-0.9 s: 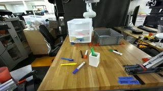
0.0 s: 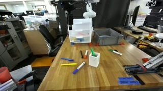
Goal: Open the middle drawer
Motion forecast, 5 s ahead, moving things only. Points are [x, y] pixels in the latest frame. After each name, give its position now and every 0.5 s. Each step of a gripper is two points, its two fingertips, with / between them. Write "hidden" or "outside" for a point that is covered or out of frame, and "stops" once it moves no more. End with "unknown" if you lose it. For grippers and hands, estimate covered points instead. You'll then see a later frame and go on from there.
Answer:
gripper: [71, 29]/[69, 25] [71, 29]/[69, 24] [72, 33]/[72, 26] [75, 30]/[77, 22] [76, 30]/[77, 22] [75, 38]/[77, 30] [77, 38]/[79, 31] [78, 37]/[79, 30] [79, 37]/[79, 29] [79, 35]/[79, 28] [79, 35]/[79, 30]

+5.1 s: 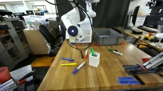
translucent plastic drawer with pink item: [80, 32] [80, 32] [81, 32] [81, 32] [80, 34] [79, 36] [78, 37] stops
gripper: [79, 34]/[79, 30] [79, 32]/[79, 31] [80, 32]/[80, 31] [80, 33]/[80, 31] [78, 34]/[79, 32] [77, 37]/[77, 35] [75, 39]/[75, 37] [75, 44]/[76, 39] [71, 47]/[75, 38] [62, 49]/[68, 41] [62, 50]/[68, 41]

